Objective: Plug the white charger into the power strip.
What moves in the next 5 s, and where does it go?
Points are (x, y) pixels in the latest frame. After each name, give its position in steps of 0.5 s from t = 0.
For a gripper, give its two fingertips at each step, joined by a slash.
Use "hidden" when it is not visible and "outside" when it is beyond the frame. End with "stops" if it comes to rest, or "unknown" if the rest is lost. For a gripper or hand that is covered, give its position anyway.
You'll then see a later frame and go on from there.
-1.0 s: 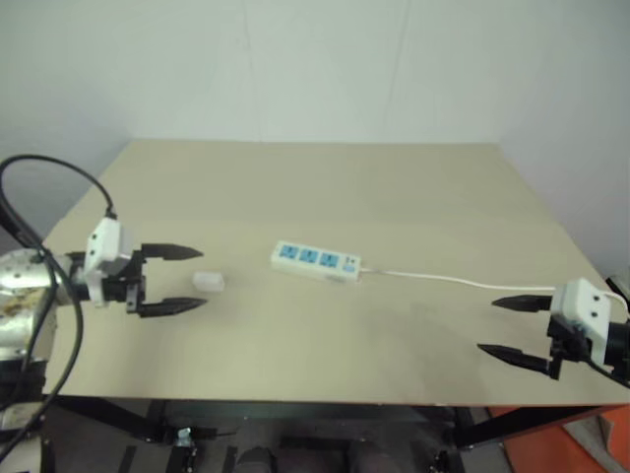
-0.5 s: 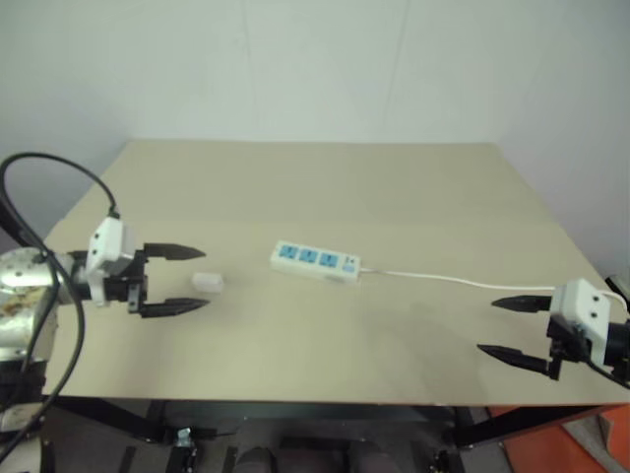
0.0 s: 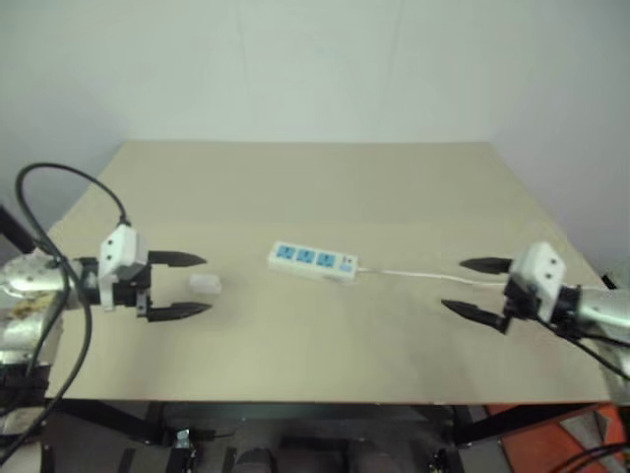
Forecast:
white power strip with blue sockets: (312, 262) (318, 262) (313, 265) (317, 282) (317, 282) (317, 282) (317, 282) (313, 283) stops
left gripper: (208, 261)/(213, 305) (217, 274)/(219, 319) (218, 280)/(221, 325) (226, 277)/(226, 321) (228, 276)/(227, 320) (227, 276)/(226, 319) (225, 274)/(226, 317) (220, 267)/(227, 297) (211, 270)/(219, 292) (200, 276)/(203, 300) (213, 271)/(216, 293)
right gripper: (459, 263)/(441, 301) (382, 263)/(371, 284) (377, 285)/(375, 289) (378, 304)/(374, 315) (365, 289)/(346, 314) (355, 282)/(333, 308) (352, 287)/(330, 310) (349, 287)/(327, 311) stops

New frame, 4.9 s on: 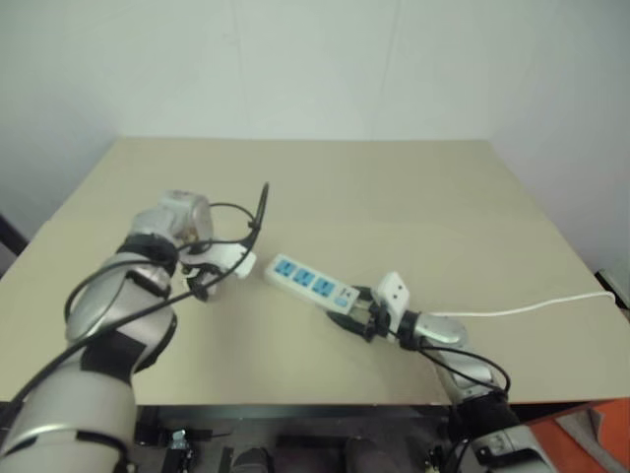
white charger: (201, 285) (248, 250) (284, 242) (289, 287) (303, 297) (305, 297) (301, 302) (301, 306) (300, 310) (306, 309) (312, 307)
white power strip with blue sockets: (311, 284) (306, 291) (294, 300) (287, 306) (285, 307) (287, 307) (287, 309) (286, 312) (286, 314) (291, 313) (298, 311)
left gripper: (202, 278)/(206, 301) (259, 244)/(256, 263) (300, 228)/(298, 244) (303, 272)/(302, 286) (316, 282)/(315, 296) (318, 282)/(317, 296) (314, 288)/(313, 301) (314, 292)/(312, 307) (301, 291)/(297, 325) (267, 288)/(265, 330) (229, 284)/(229, 331)
right gripper: (348, 287)/(326, 312) (343, 289)/(327, 318) (333, 290)/(320, 323) (325, 291)/(315, 327) (324, 292)/(314, 328) (326, 292)/(316, 327) (326, 294)/(316, 330) (326, 296)/(315, 332) (326, 298)/(315, 334) (365, 302)/(355, 341) (413, 305)/(406, 349)

